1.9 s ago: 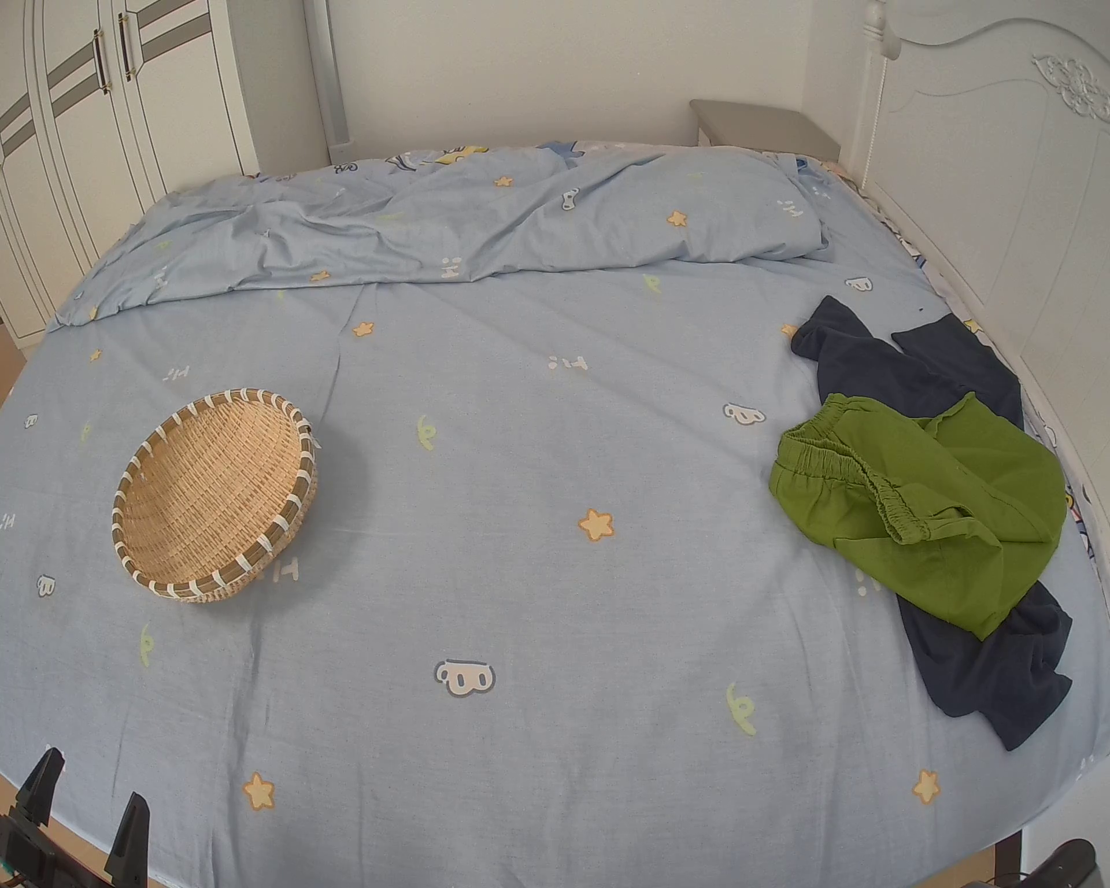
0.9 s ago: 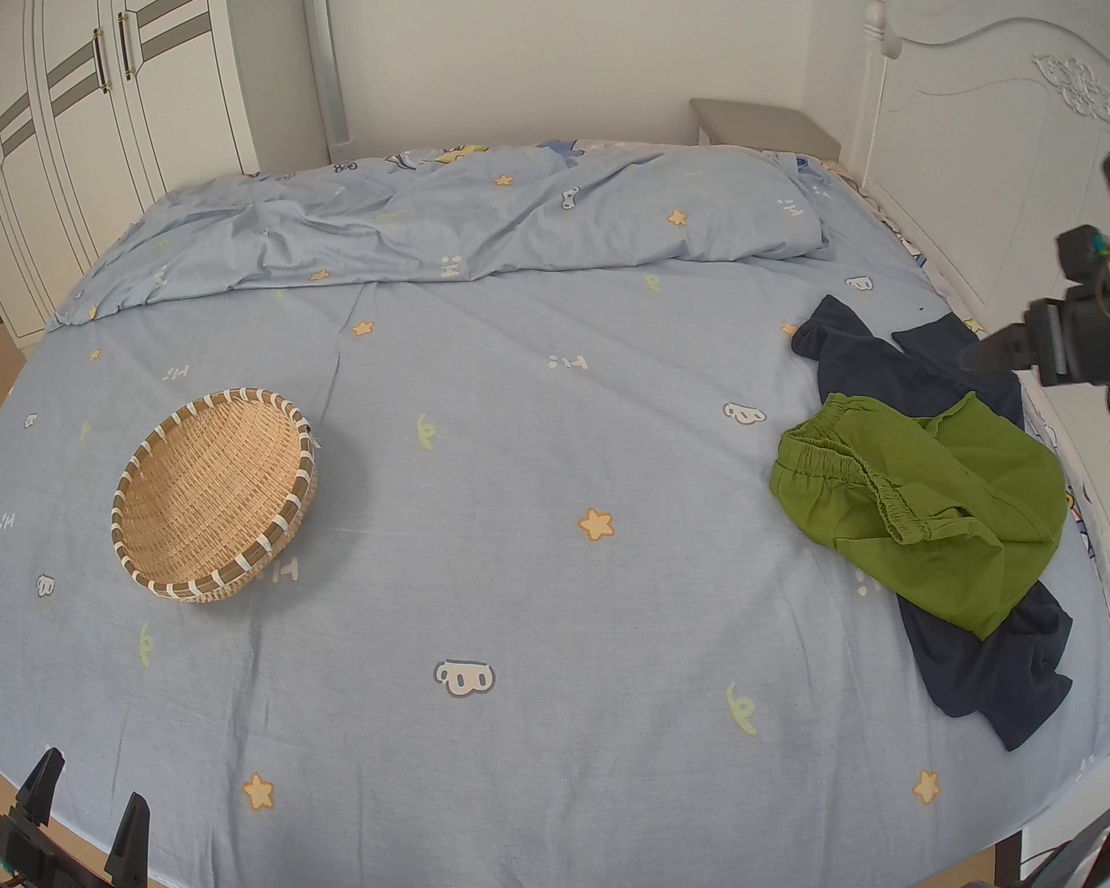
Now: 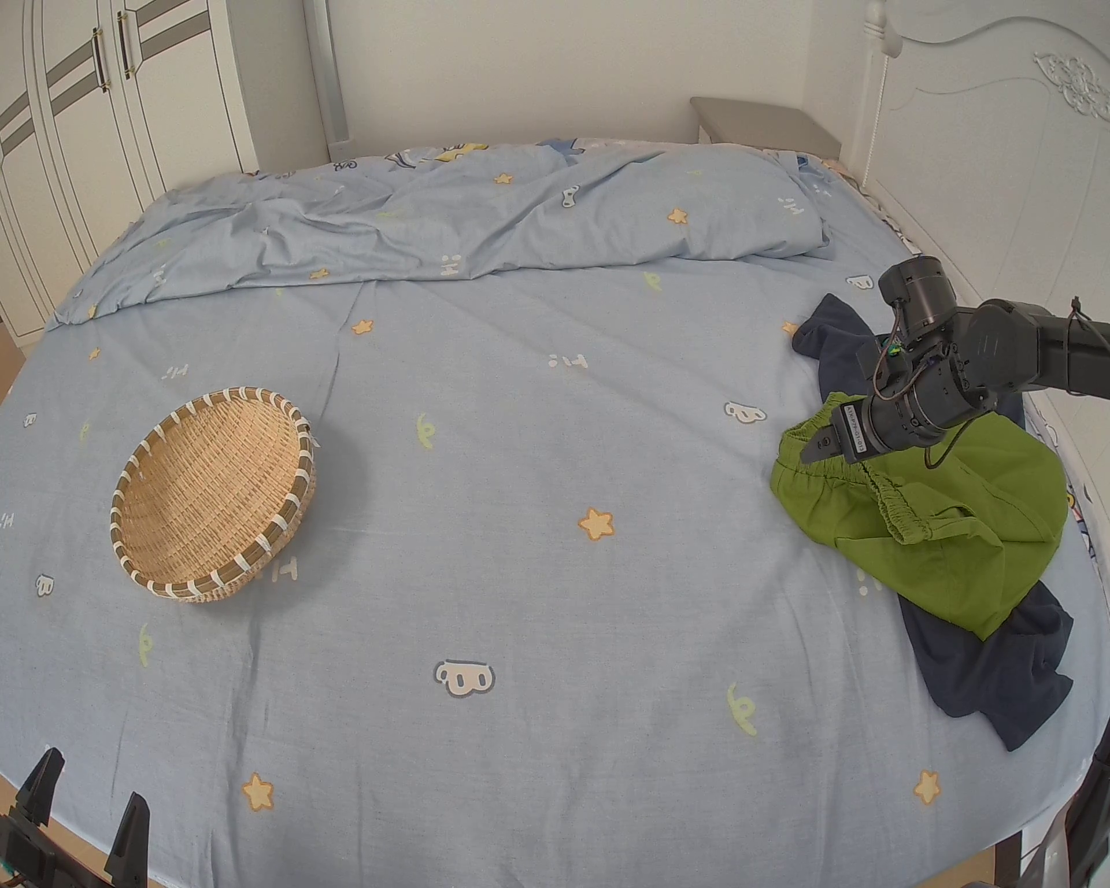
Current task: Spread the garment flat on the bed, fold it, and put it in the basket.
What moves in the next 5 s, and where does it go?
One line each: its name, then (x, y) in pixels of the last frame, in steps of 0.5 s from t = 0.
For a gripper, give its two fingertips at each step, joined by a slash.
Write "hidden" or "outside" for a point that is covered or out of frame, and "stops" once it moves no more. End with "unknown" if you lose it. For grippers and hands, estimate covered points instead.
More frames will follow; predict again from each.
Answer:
green drawstring shorts: (928, 501) (928, 501) (930, 501) (932, 501) (890, 510) (814, 546) (732, 589) (650, 631) stops
robot's left gripper: (54, 745)/(133, 792) (54, 745)/(133, 792) (54, 745)/(133, 792) (54, 745)/(133, 792) (54, 745)/(133, 792) (54, 745)/(133, 792) (54, 745)/(133, 792) (54, 745)/(133, 792) (55, 745)/(134, 793) (40, 682)/(85, 757) (270, 707)/(302, 758)
robot's right gripper: (800, 460)/(868, 439) (786, 463)/(853, 443) (813, 452)/(818, 450) (817, 455)/(823, 455) (760, 402)/(767, 404) (542, 366)/(552, 371) (393, 501)/(511, 521) (516, 402)/(632, 446) (720, 431)/(794, 484) (805, 549)/(861, 579) (820, 564)/(875, 584)

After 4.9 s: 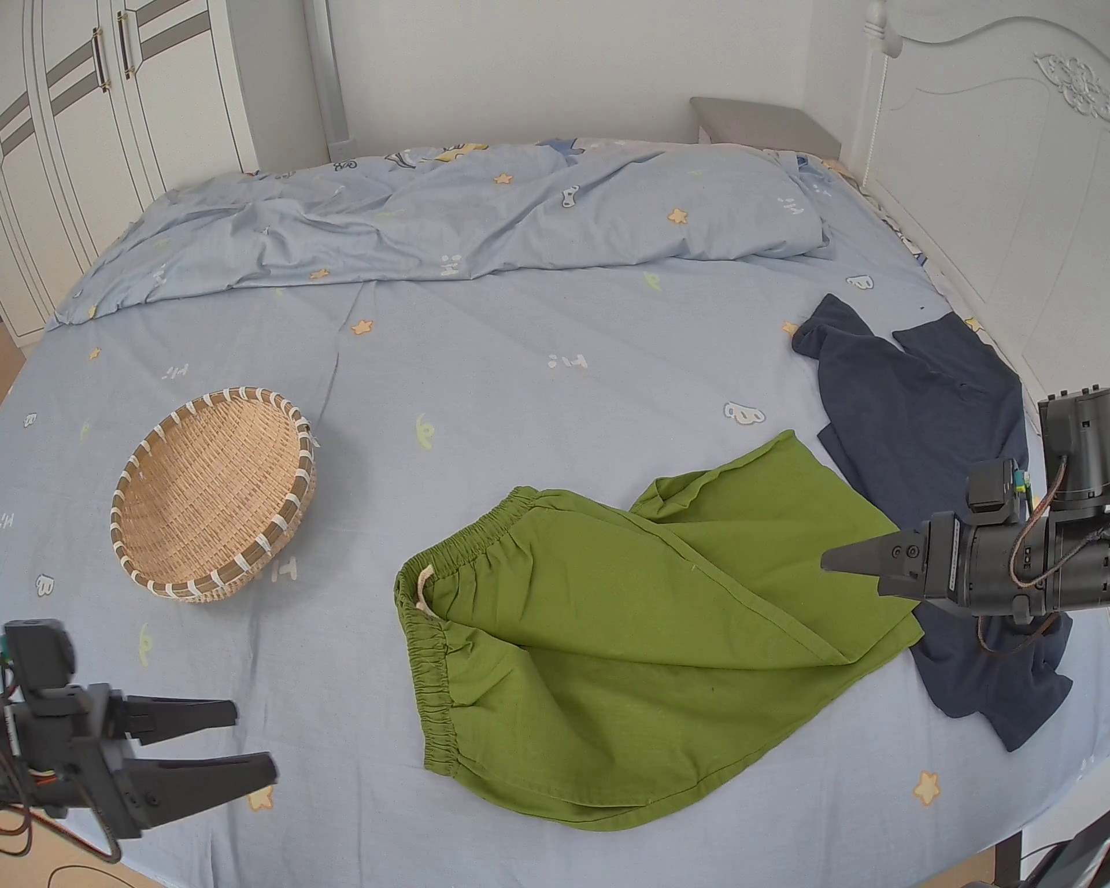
green drawstring shorts: (650, 631) (650, 631) (650, 631) (649, 631) (644, 629) (639, 628) (629, 629) (601, 641) (584, 646) stops
robot's left gripper: (228, 699)/(259, 756) (379, 748)/(408, 789) (410, 754)/(438, 773) (430, 760)/(460, 768) (439, 752)/(468, 762) (447, 759)/(450, 759) (367, 753)/(370, 752) (303, 762)/(305, 759) (283, 753)/(285, 751) stops
robot's right gripper: (819, 562)/(874, 585) (818, 576)/(874, 588) (815, 585)/(872, 594) (816, 584)/(872, 593) (816, 583)/(873, 592) (816, 583)/(873, 593) (816, 630)/(873, 634) (832, 723)/(884, 717) (826, 717)/(866, 722) (813, 712)/(850, 720) (801, 705)/(835, 713)

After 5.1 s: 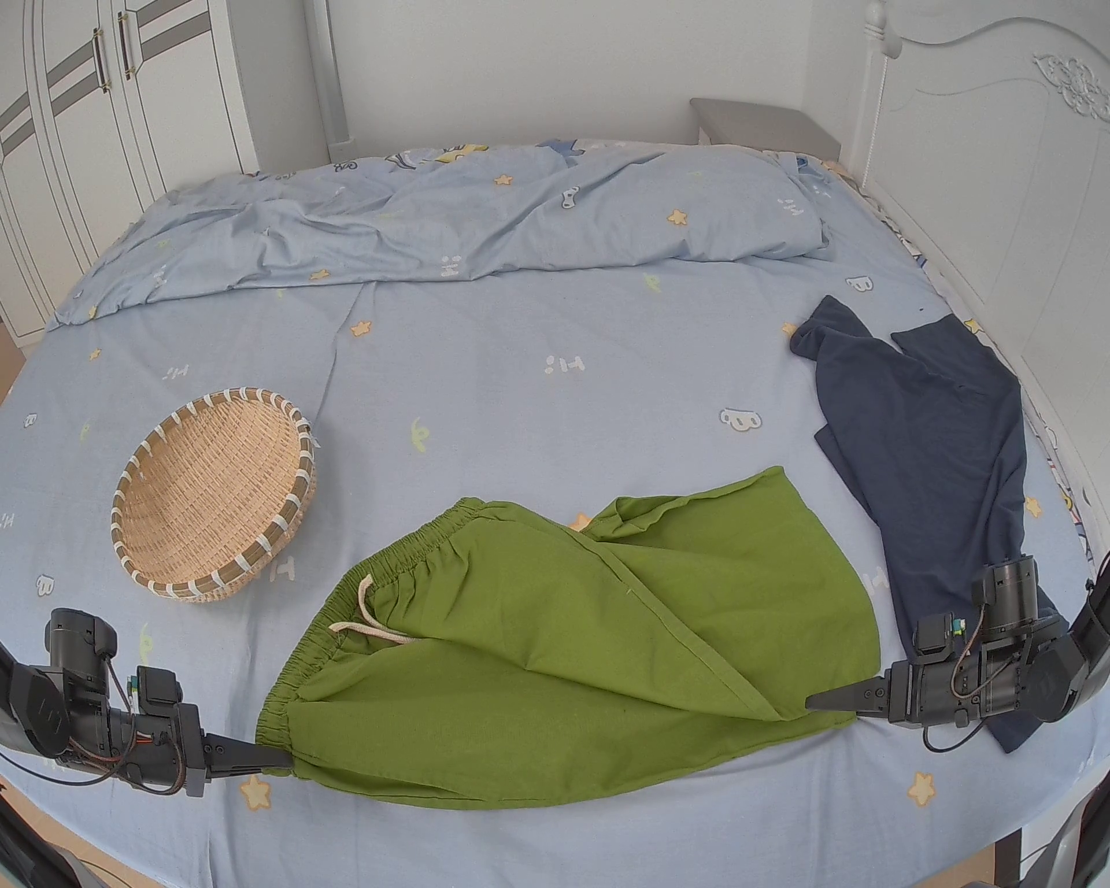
green drawstring shorts: (581, 647) (581, 658) (580, 686) (582, 708) (586, 724) stops
robot's left gripper: (281, 755)/(283, 752) (280, 754)/(282, 751) (270, 779)/(272, 774) (253, 799)/(257, 797) (269, 833)/(273, 832) (267, 840)/(274, 838) (240, 830)/(286, 820) (211, 692)/(264, 691) (319, 512)/(387, 517) (403, 519)/(473, 523) (426, 551)/(493, 552)
robot's right gripper: (801, 708)/(834, 715) (818, 720)/(821, 721) (829, 744)/(832, 745) (850, 799)/(853, 799) (847, 820)/(850, 820) (840, 828)/(854, 825) (838, 814)/(875, 808) (915, 676)/(953, 668) (924, 514)/(960, 511) (891, 518)/(930, 513) (883, 528)/(922, 523)

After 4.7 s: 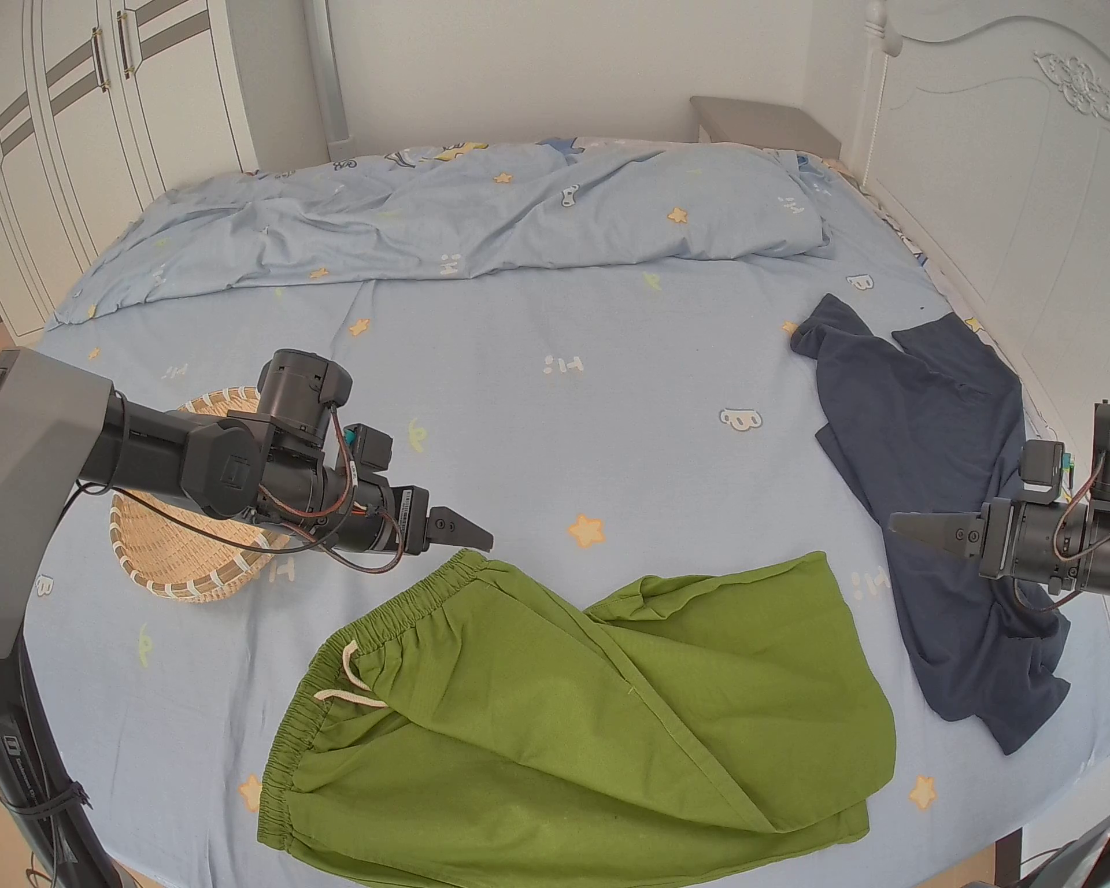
green drawstring shorts: (583, 730) (583, 731) (579, 726) (560, 697) (548, 682) (548, 689) (548, 687) (548, 687) (560, 675) (577, 651) (574, 635)
robot's left gripper: (415, 535)/(484, 536) (436, 559)/(497, 559) (464, 566)/(470, 566) (411, 499)/(417, 498) (368, 438)/(372, 436) (371, 452)/(376, 450) (367, 450)/(372, 448) (368, 450)/(373, 448) (355, 456)/(360, 454) (324, 440)/(328, 437) (313, 404)/(317, 401)
robot's right gripper: (888, 523)/(927, 519) (882, 526)/(923, 522) (878, 527)/(921, 523) (878, 528)/(921, 525) (863, 569)/(907, 564) (849, 647)/(895, 640) (834, 677)/(880, 668) (852, 677)/(855, 677) (869, 587)/(872, 587) (862, 410)/(865, 410) (811, 354)/(814, 355)

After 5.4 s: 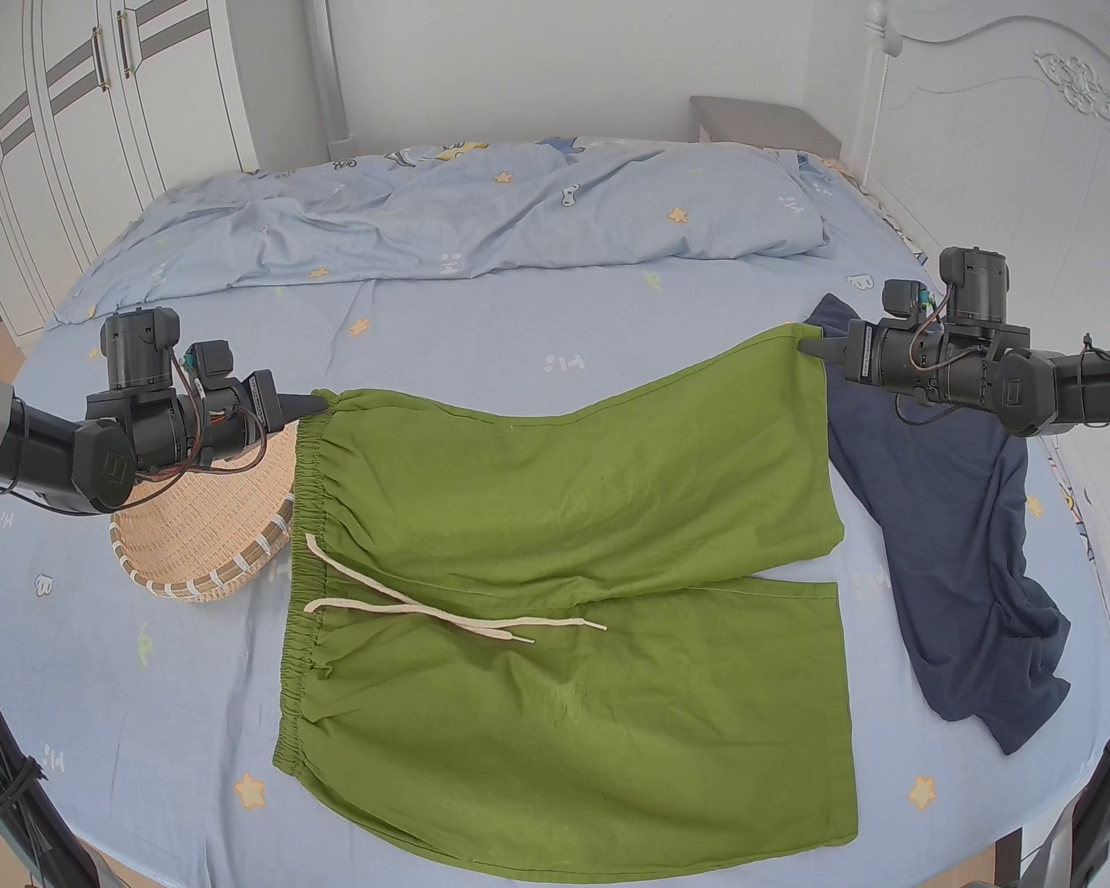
green drawstring shorts: (572, 623) (572, 607) (569, 588) (572, 601) (575, 614) stops
robot's left gripper: (314, 401)/(318, 398) (318, 386)/(322, 384) (320, 380)/(325, 378) (318, 382)/(335, 374) (312, 378)/(362, 350) (306, 447)/(353, 402) (287, 676)/(326, 631) (272, 751)/(304, 723) (268, 742)/(305, 716) (273, 726)/(309, 701) (279, 725)/(314, 700)
robot's right gripper: (797, 349)/(800, 349) (796, 348)/(799, 348) (799, 353)/(802, 353) (782, 359)/(798, 362) (770, 369)/(819, 382) (804, 467)/(853, 484) (848, 647)/(891, 653) (842, 723)/(881, 707) stops

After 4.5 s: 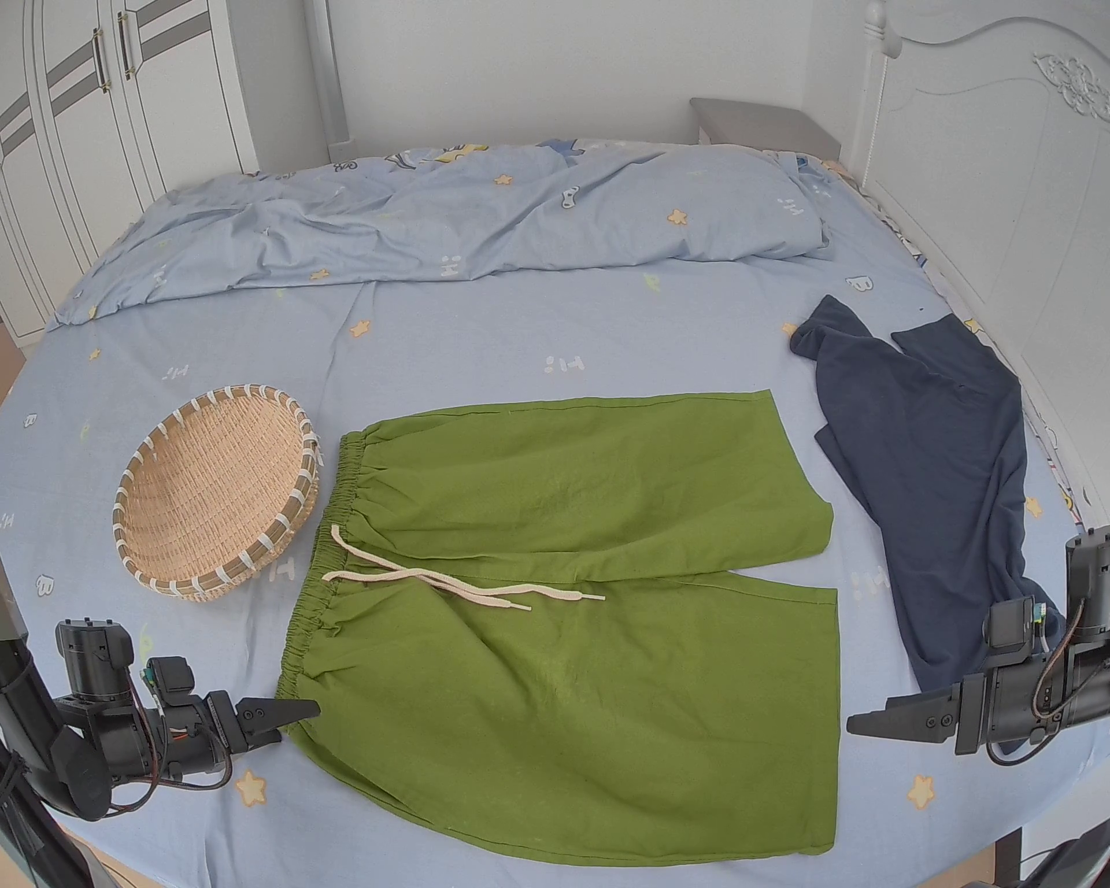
green drawstring shorts: (576, 619) (576, 619) (576, 620) (571, 625) (566, 638) (565, 640) (565, 640) (565, 640) (565, 640) (567, 643) (570, 656)
robot's left gripper: (273, 726)/(309, 701) (279, 725)/(314, 700) (292, 711)/(296, 709) (279, 743)/(282, 740) (266, 771)/(270, 769) (266, 778)/(270, 776) (265, 776)/(269, 774) (265, 776)/(269, 773) (264, 775)/(268, 773) (261, 774)/(264, 771) (261, 785)/(265, 783)
robot's right gripper: (844, 726)/(882, 707) (845, 725)/(882, 706) (844, 729)/(881, 709) (848, 754)/(885, 731) (832, 856)/(873, 827) (800, 872)/(845, 844) (783, 870)/(826, 844) (779, 870)/(819, 848) (796, 858)/(809, 851) (805, 858)/(809, 856) (825, 881)/(829, 879)

